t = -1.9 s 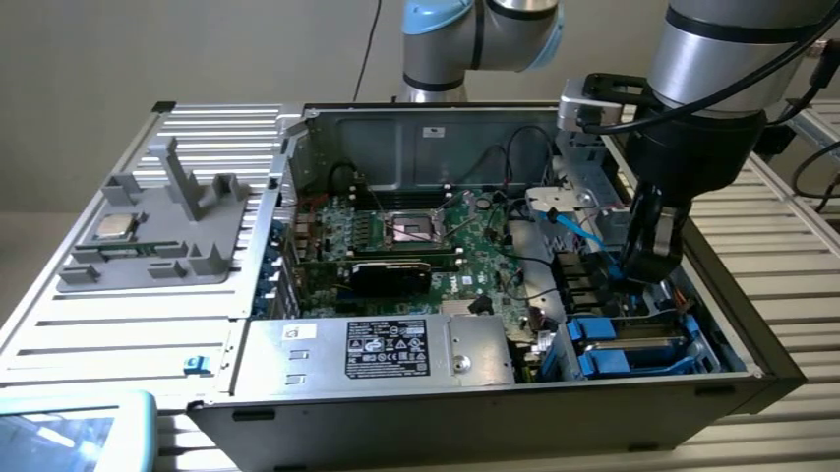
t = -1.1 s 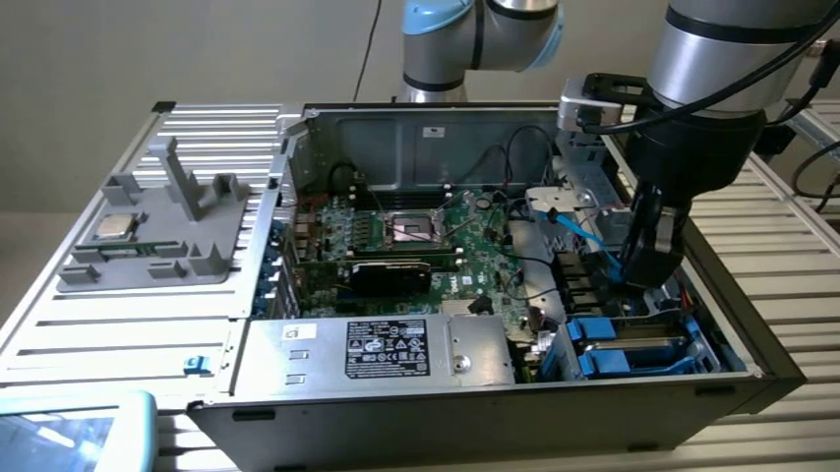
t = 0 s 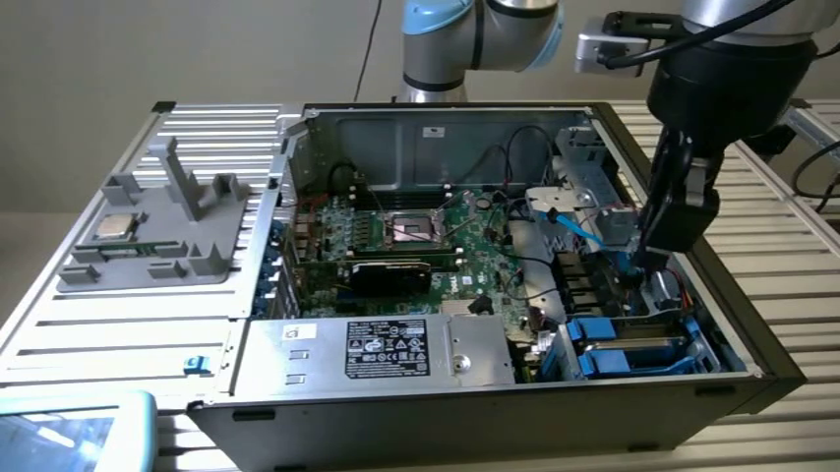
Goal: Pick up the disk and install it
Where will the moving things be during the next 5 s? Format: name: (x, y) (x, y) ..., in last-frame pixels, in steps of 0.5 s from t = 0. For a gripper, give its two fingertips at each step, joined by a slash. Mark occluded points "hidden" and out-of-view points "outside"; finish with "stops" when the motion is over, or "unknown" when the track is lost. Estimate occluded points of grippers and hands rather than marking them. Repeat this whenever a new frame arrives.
gripper: (651, 228)/(649, 261) (659, 216)/(658, 249) (659, 216)/(658, 249) (659, 216)/(658, 249) (659, 216)/(658, 250) (662, 220)/(660, 255) (665, 224)/(663, 260) (666, 226)/(665, 262) (663, 226)/(664, 262) (663, 225)/(666, 262) (668, 224)/(672, 262)

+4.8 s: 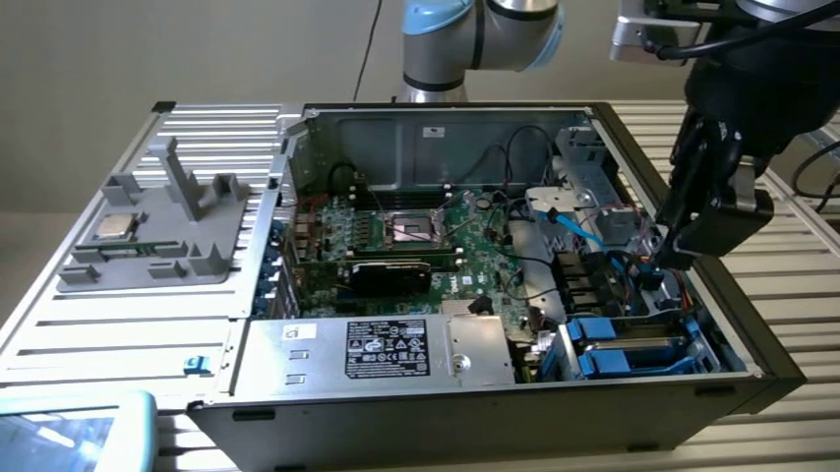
gripper: (668, 224)/(672, 261) (671, 229)/(674, 267) (677, 237)/(680, 278) (683, 243)/(685, 287) (685, 249)/(688, 294) (680, 248)/(689, 294) (677, 247)/(689, 294) (672, 246)/(689, 293) (667, 243)/(686, 290) stops

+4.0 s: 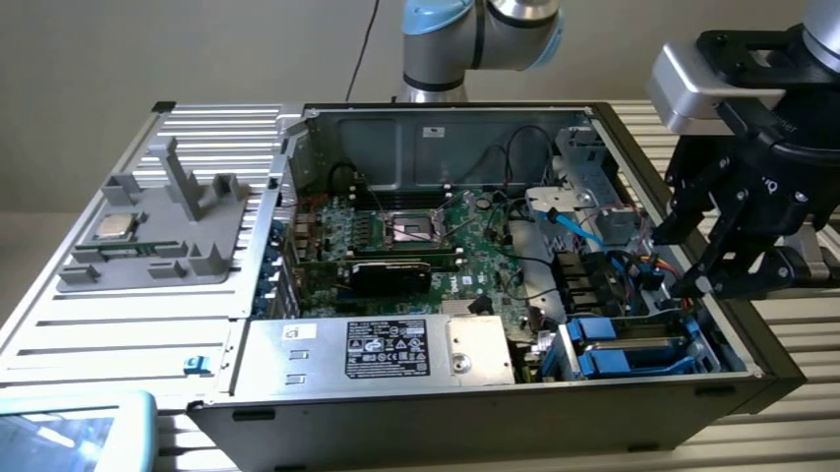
gripper: (667, 243)/(686, 290) (664, 243)/(684, 290) (662, 247)/(683, 294) (666, 251)/(687, 299) (670, 253)/(692, 302) (674, 258)/(697, 308) (674, 264)/(698, 315) (675, 267)/(698, 318) (678, 270)/(701, 321) (677, 269)/(700, 320) (680, 276)/(704, 327)

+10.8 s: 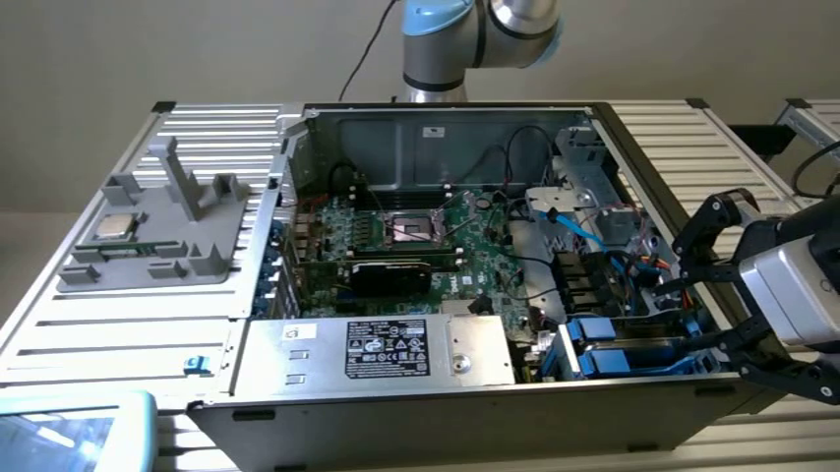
gripper: (666, 291)/(692, 340) (663, 292)/(690, 341) (664, 289)/(691, 337) (664, 287)/(690, 335) (665, 292)/(685, 329) stops

